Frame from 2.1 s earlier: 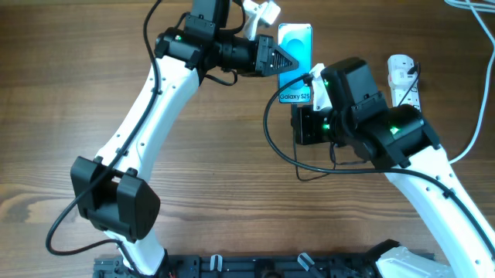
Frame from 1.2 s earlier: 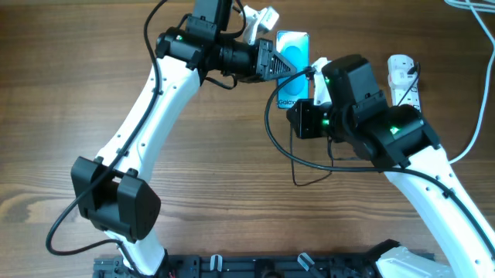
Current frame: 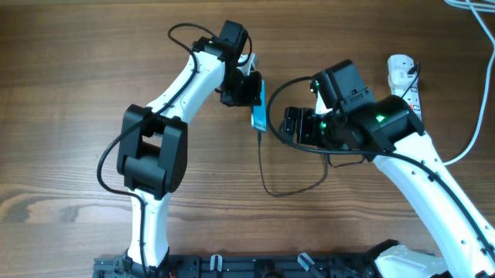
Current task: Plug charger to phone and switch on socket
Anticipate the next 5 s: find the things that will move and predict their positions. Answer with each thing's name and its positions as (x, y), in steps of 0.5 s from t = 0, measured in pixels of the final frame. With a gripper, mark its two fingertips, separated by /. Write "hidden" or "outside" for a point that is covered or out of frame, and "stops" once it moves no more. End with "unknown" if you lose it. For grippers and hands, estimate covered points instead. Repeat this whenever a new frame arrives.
robot's left gripper: (259, 103)/(260, 103) (259, 108)/(260, 108) (245, 110)/(255, 109) (239, 116)/(249, 114) (172, 64)/(209, 53) stops
robot's right gripper: (281, 130)/(321, 135) (281, 131)/(320, 136) (282, 133)/(321, 139) (285, 139)/(325, 144) (428, 58)/(469, 85) (449, 73)/(481, 100) (427, 87)/(457, 109) (419, 90)/(447, 112) (417, 88)/(446, 110) (416, 88)/(444, 110) (415, 90)/(442, 112)

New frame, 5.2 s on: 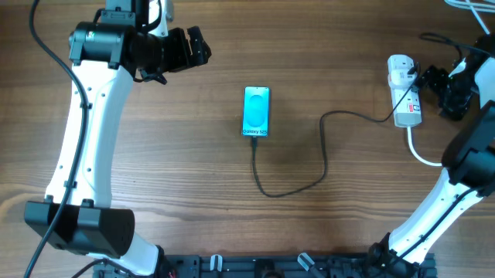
robot's right gripper: (414, 91)/(441, 113) (436, 86)/(468, 112) (417, 124)/(451, 151) (421, 131)/(459, 157) (414, 127)/(447, 154) (365, 140)/(415, 131) (361, 159)/(413, 142) (341, 155)/(387, 135) (339, 151)/(386, 131) (337, 149)/(381, 132) (343, 147)/(385, 139)

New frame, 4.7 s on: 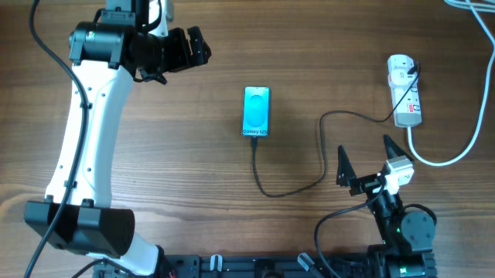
robot's left gripper: (172, 65)/(209, 53) (172, 65)/(209, 53) (172, 65)/(209, 53) (172, 65)/(209, 53) (164, 79)/(203, 67) (147, 123)/(189, 114) (164, 119)/(203, 130) (153, 137)/(194, 149) (143, 141)/(185, 149) (141, 146)/(181, 149) (137, 146)/(178, 149)

